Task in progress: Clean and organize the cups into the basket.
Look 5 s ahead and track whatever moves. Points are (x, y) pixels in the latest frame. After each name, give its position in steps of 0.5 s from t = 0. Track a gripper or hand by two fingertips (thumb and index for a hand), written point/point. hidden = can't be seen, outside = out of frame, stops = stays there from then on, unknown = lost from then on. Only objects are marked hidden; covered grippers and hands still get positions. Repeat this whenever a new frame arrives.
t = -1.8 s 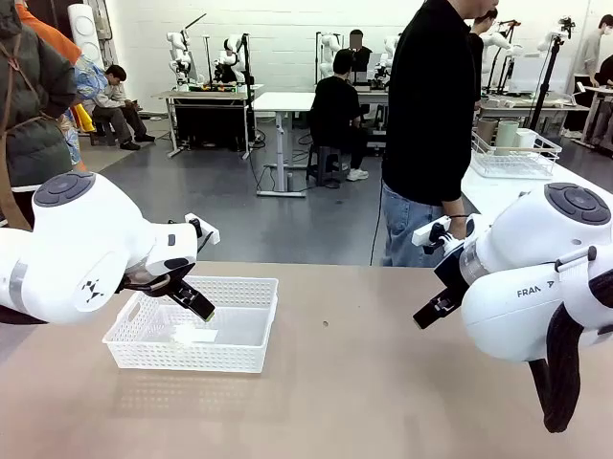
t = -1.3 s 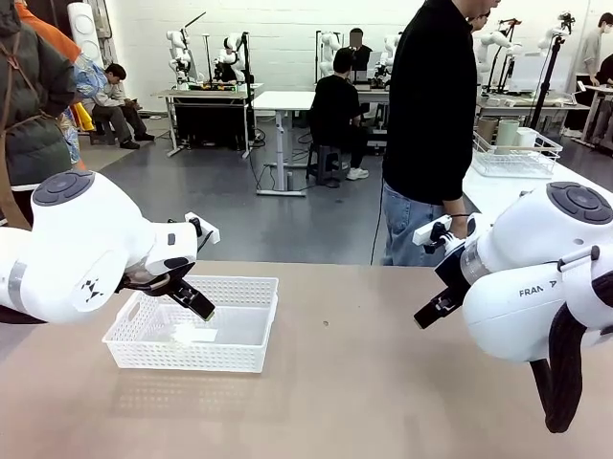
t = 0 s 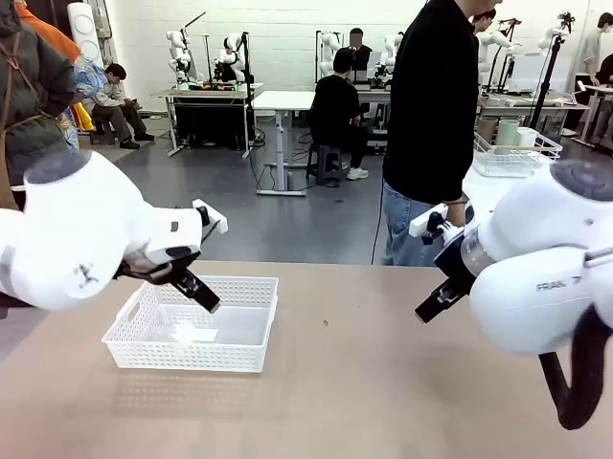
brown cup: (486, 135) (486, 135) (486, 135) hidden hidden (511, 105) (512, 104) (509, 107) (506, 110) hidden (498, 112)
blue cloth: hidden hidden hidden hidden (554, 201) (536, 161) (512, 117) (512, 116) (512, 115) (518, 133) (513, 143)
hand on the right: (467, 239)/(462, 251) (469, 240)/(461, 252) (473, 234)/(462, 247) (519, 214)/(512, 226) (565, 198)/(564, 208) (555, 137)/(558, 145) (523, 89)/(529, 96) (526, 94)/(533, 101) (530, 99)/(537, 106) (525, 93)/(534, 95) (527, 98)/(536, 102)
hand on the left: outside outside outside outside outside (511, 90)/(508, 97) (509, 90)/(512, 96) outside outside (496, 103)/(502, 107) (488, 106)/(493, 112)
robot's left gripper: (213, 311)/(184, 288) (162, 253)/(133, 220) (140, 248)/(112, 212) (117, 216)/(103, 210) (3, 178)/(27, 217) outside outside stops
robot's right gripper: (453, 294)/(421, 318) (499, 269)/(463, 307) (518, 267)/(480, 308) (553, 223)/(519, 230) (602, 273)/outside outside outside outside stops

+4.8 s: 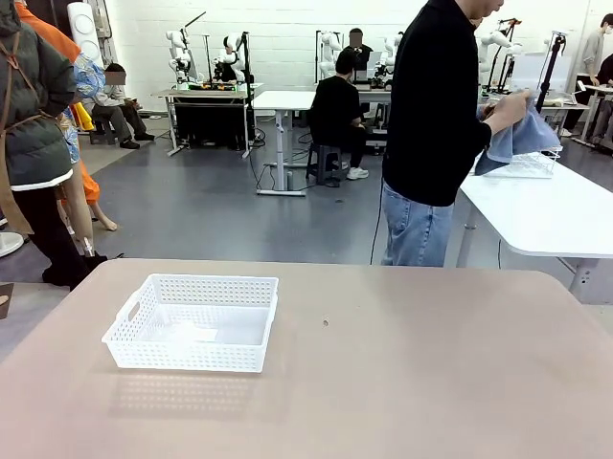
brown cup: (496, 113) (501, 116) (511, 154) (524, 244) (466, 314) (461, 318) stops
blue cloth: (517, 136) (511, 152) (516, 159) (507, 165) (501, 174) (496, 171) (483, 165) (474, 160) (480, 159) (487, 159) (499, 154)
hand on the right: (522, 93)/(530, 94) (533, 106)/(543, 112) (540, 131)/(547, 140) (543, 209)/(531, 227) (486, 271)/(465, 284) (484, 251)/(466, 264) (488, 182)/(486, 191) (493, 127)/(502, 132) (499, 126)/(508, 131) (505, 125)/(513, 131) (507, 113)/(511, 119)
hand on the left: (489, 107)/(494, 112) (490, 106)/(497, 113) (513, 115)/(519, 120) (525, 132)/(526, 140) (522, 135)/(524, 145) (515, 132)/(518, 141) (499, 124)/(503, 131) (488, 118)/(493, 122) (497, 118)/(503, 122) (507, 118)/(513, 122) (525, 112)/(533, 105)
robot's left gripper: outside outside outside outside outside outside outside (48, 264)/(3, 250) (104, 255)/(57, 251) stops

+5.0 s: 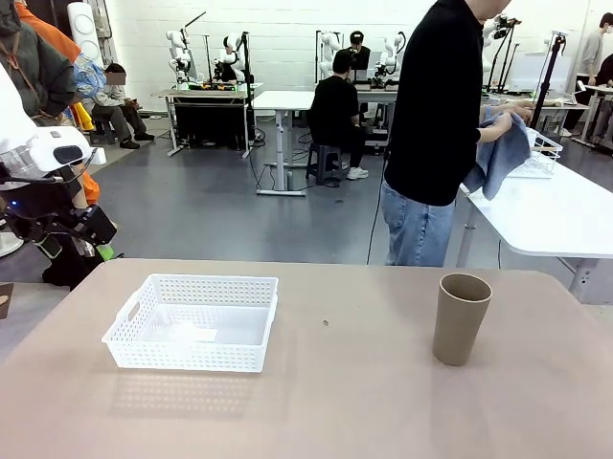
blue cloth: (499, 154) (501, 146) (514, 134) (523, 128) (519, 131) (524, 131) (523, 128) (526, 124) (526, 124) (526, 126) (523, 132)
hand on the right: (507, 113)/(511, 119) (511, 106)/(517, 113) (509, 99)/(518, 108) (499, 99)/(510, 105) (502, 104)/(512, 110) (498, 108)/(511, 112) (500, 106)/(511, 110) (499, 104)/(511, 108) (498, 104)/(511, 108) (499, 104)/(511, 109) (500, 107)/(511, 113)
hand on the left: (525, 112)/(533, 105) (491, 117)/(500, 117) outside outside outside outside outside outside outside outside outside
robot's left gripper: (105, 257)/(59, 253) (105, 257)/(59, 253) (106, 258)/(59, 254) (128, 292)/(85, 287) (140, 297)/(97, 291) (141, 297)/(98, 292) (141, 297)/(98, 292) (141, 297)/(98, 292) (144, 302)/(100, 298) (145, 309)/(102, 305) (144, 313)/(101, 308)
robot's right gripper: outside (601, 318)/outside (601, 318)/outside (561, 333)/(586, 366) (523, 336)/(542, 367) (499, 311)/(513, 341) (500, 311)/(514, 342) (498, 312)/(512, 342) (481, 316)/(495, 345) (471, 317)/(486, 346) (463, 315)/(477, 344)

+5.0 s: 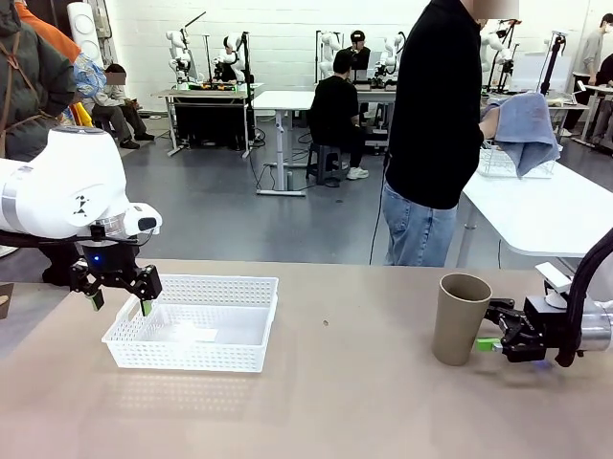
white plastic basket: (194, 323) (194, 323) (194, 323) (194, 323) (194, 323) (194, 323) (195, 321) (227, 319) (280, 315) (319, 315) (333, 317)
brown cup: (461, 318) (456, 315) (455, 315) (445, 315) (446, 315) (447, 315) (449, 310) (475, 268) (517, 201) (542, 161) (539, 162)
blue cloth: (523, 132) (521, 129) (525, 133) (517, 130) (516, 135) (520, 144) (513, 144) (507, 143) (501, 142) (497, 144) (494, 149)
hand on the right: (500, 107)/(511, 113) (503, 103)/(513, 110) (501, 108)/(512, 113) (504, 105)/(511, 112) (511, 106)/(517, 112) (508, 108)/(514, 114) (518, 106)/(525, 115) (520, 108)/(528, 118) (516, 111)/(525, 121) stops
hand on the left: outside outside outside outside outside (493, 106)/(501, 108) (514, 102)/(524, 106) (517, 103)/(527, 107) (507, 107)/(518, 110) (502, 109)/(512, 112) outside
robot's left gripper: (144, 313)/(101, 308) (142, 316)/(99, 309) (142, 321)/(99, 314) (143, 326)/(100, 319) (128, 331)/(115, 329) (127, 337)/(114, 335) (123, 333)/(120, 333) (142, 333)/(139, 332) (203, 331)/(200, 331) (246, 327)/(243, 326) (266, 330)/(263, 330)
robot's right gripper: (463, 315)/(477, 344) (453, 313)/(466, 340) (436, 318)/(450, 346) (421, 321)/(432, 343) (422, 321)/(431, 340) (423, 328)/(426, 333) (424, 328)/(426, 332) (433, 282)/(445, 309) (488, 182)/(499, 211) (503, 172)/(513, 200) (499, 172)/(509, 201)

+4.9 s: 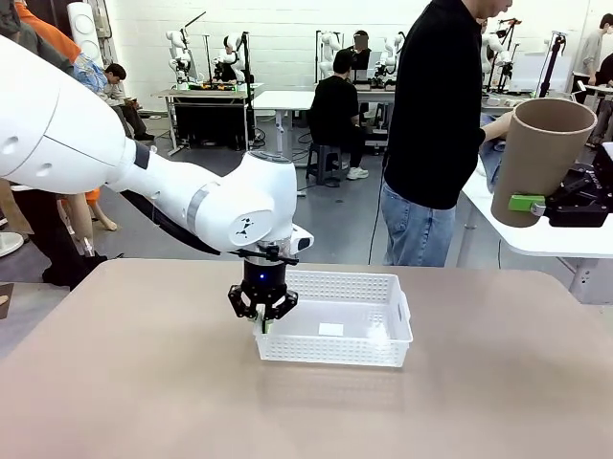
brown cup: (539, 162) (536, 165) (511, 178) (417, 225) (384, 255) (375, 270) (374, 284) (367, 287) (367, 297) (361, 307) (360, 316)
blue cloth: (494, 150) (493, 144) (491, 139) hidden hidden hidden hidden (522, 143) (514, 153) hidden (511, 142)
robot's right gripper: (499, 172)/(509, 201) (499, 172)/(509, 201) (479, 190)/(489, 219) (425, 242)/(429, 268) (395, 285)/(405, 309) (380, 283)/(391, 306) (381, 294)/(392, 316) (371, 300)/(377, 320) (371, 309)/(375, 328) (365, 320)/(368, 339) (365, 319)/(367, 341)

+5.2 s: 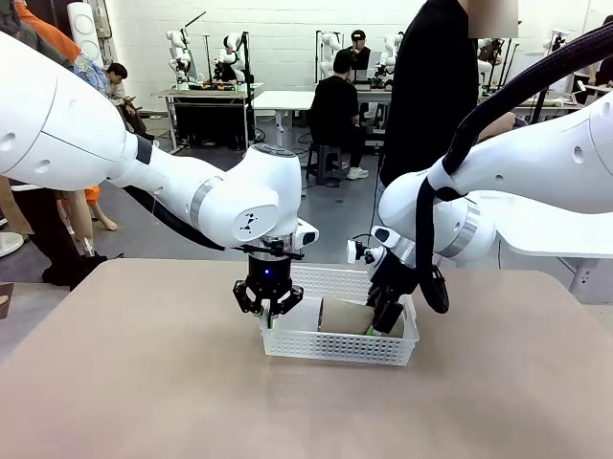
green cup: hidden hidden hidden hidden (496, 133) (496, 186) (495, 240) (493, 273) (490, 301) (488, 317) (488, 317)
blue cloth: (511, 142) hidden hidden hidden (501, 165) (505, 162) (509, 158) (502, 156) (493, 154) (483, 151) (480, 147)
hand on the right: (512, 114)/(518, 122) (511, 117)/(518, 124) (519, 115)/(527, 123) (525, 113)/(535, 120) (532, 110)/(543, 117) (521, 156)/(518, 171) (511, 201)/(493, 224) (507, 181)/(497, 199) (506, 145)/(507, 154) (501, 121)/(509, 128) (500, 121)/(506, 135)
hand on the left: outside outside outside outside (488, 116)/(494, 120) (503, 120)/(507, 126) (518, 124)/(520, 131) (511, 121)/(514, 128) (499, 117)/(503, 123) (486, 113)/(492, 118) (483, 111)/(488, 117)
robot's right gripper: (363, 320)/(366, 342) (363, 318)/(365, 340) (380, 276)/(384, 299) (476, 245)/(496, 266) (543, 246)/(562, 274) (569, 261)/(589, 286) (575, 264)/(595, 288) (574, 263)/(594, 288) (574, 263)/(594, 288) (574, 263)/(594, 288) (559, 276)/(579, 300)

